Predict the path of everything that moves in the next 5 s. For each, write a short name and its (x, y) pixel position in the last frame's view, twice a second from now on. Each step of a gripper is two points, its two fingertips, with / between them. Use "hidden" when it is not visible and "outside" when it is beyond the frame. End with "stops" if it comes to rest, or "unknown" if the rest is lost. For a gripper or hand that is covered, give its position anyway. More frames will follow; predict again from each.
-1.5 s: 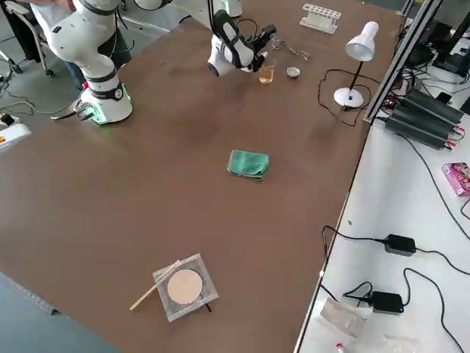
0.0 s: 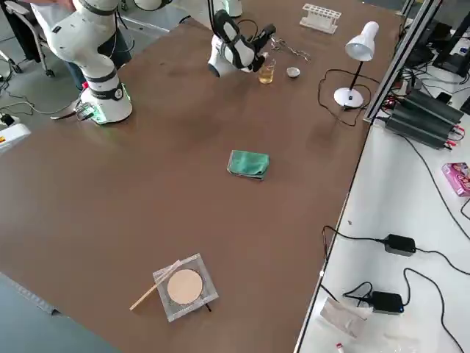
clear empty glass beaker: (267, 46) (268, 46) (270, 45) (271, 45) (272, 46) (259, 61) (243, 80) (226, 99) (217, 111) (207, 124) (203, 129)
robot's right gripper: (272, 34)/(275, 29) (271, 34)/(273, 27) (273, 41)/(273, 33) (277, 39)/(277, 31) (276, 41)/(274, 32) (262, 62)/(259, 53) (247, 79)/(242, 71) (228, 97)/(223, 89) (218, 111)/(211, 104) (214, 126)/(206, 121) (213, 134)/(205, 130)

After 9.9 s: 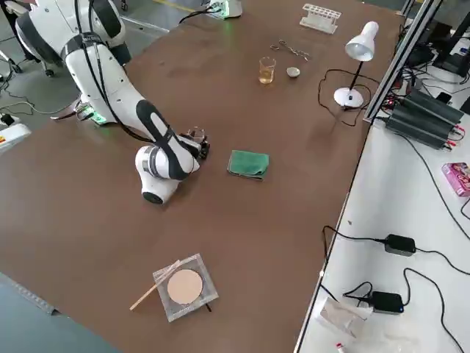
robot's right gripper: (205, 138)/(194, 133) (206, 139)/(193, 134) (208, 141)/(190, 134) (209, 140)/(189, 132) (209, 139)/(188, 132) (208, 137)/(188, 130) (208, 135)/(187, 127) (209, 130)/(187, 121) (219, 117)/(198, 102) (233, 102)/(215, 82) (247, 87)/(235, 62)

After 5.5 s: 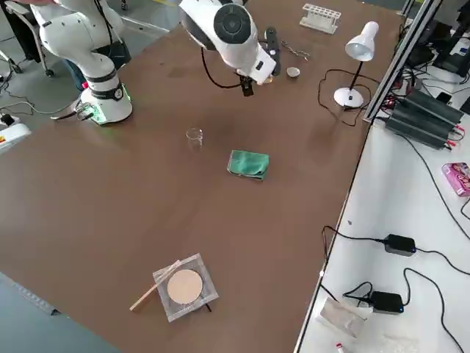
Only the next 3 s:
robot's right gripper: (248, 90)/(244, 61) (243, 91)/(247, 66) (244, 81)/(253, 60) (242, 79)/(251, 58) (233, 75)/(246, 57) (235, 58)/(250, 40) (226, 52)/(241, 34)

